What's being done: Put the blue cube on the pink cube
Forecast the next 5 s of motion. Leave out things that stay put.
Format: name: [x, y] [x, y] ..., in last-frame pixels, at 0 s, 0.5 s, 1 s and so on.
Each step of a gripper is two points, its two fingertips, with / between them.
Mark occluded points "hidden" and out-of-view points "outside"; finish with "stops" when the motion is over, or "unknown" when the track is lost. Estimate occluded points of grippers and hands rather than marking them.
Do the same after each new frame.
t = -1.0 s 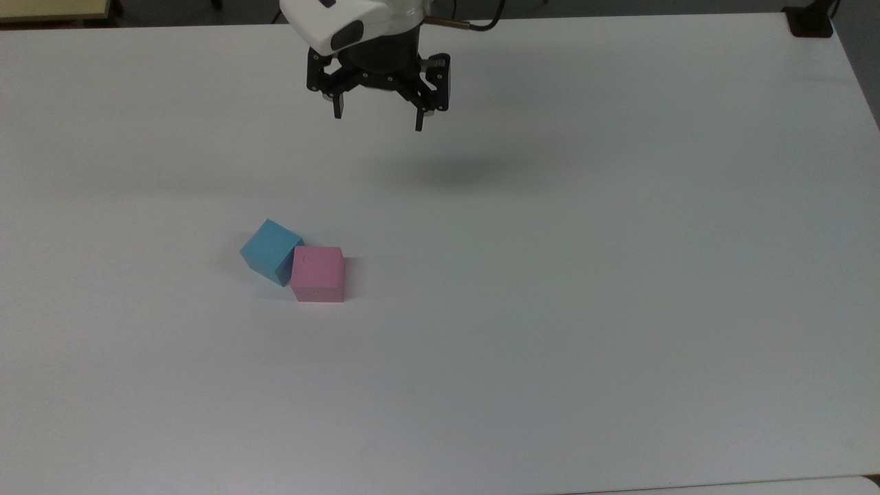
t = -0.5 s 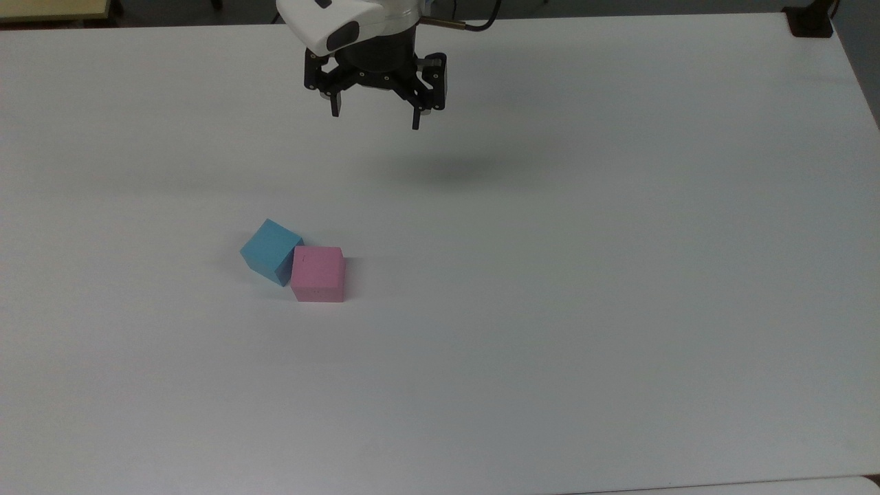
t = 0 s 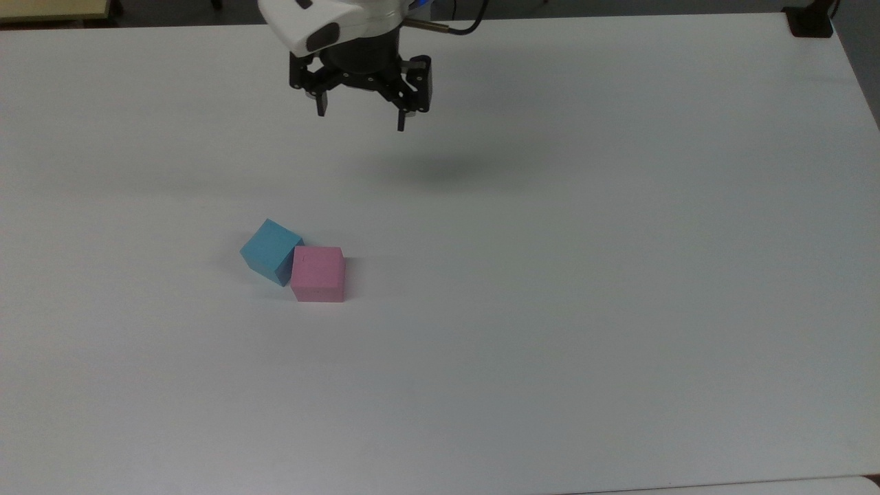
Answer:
blue cube: [272, 252] [272, 252] [272, 252] [272, 252] [273, 255] [274, 250] [273, 250] [274, 251] [274, 252] [257, 246] [250, 240]
gripper: [325, 110]/[397, 123] [228, 162]/[289, 184] [204, 221]/[255, 247] [215, 230]/[263, 260] [218, 245]/[264, 276] [214, 244]/[260, 275] [241, 251]/[288, 280] [226, 247]/[273, 277] [228, 244]/[275, 273] [244, 250]/[284, 269] [198, 240]/[234, 250]

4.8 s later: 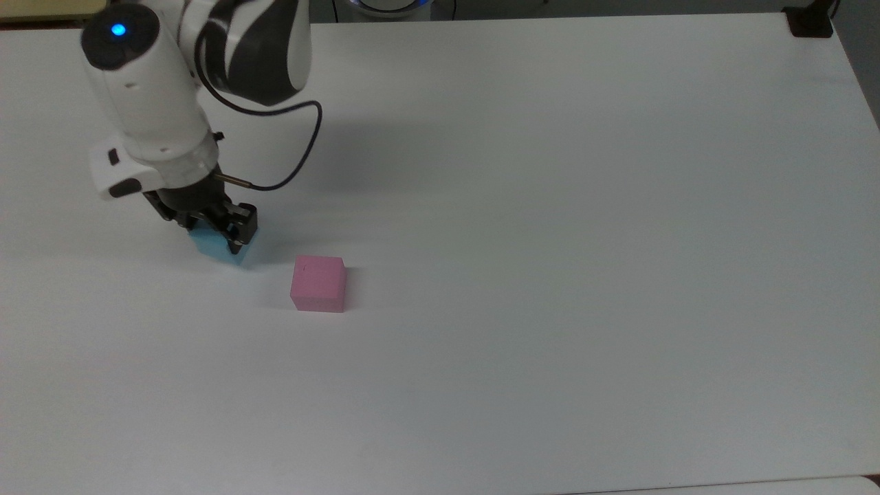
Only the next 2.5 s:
blue cube: [221, 234] [311, 253] [316, 259] [311, 271] stops
gripper: [207, 240]/[241, 250] [288, 260]/[328, 261] [297, 266]/[337, 266] [290, 279]/[333, 279] [276, 270]/[346, 269] [339, 109]/[416, 106]

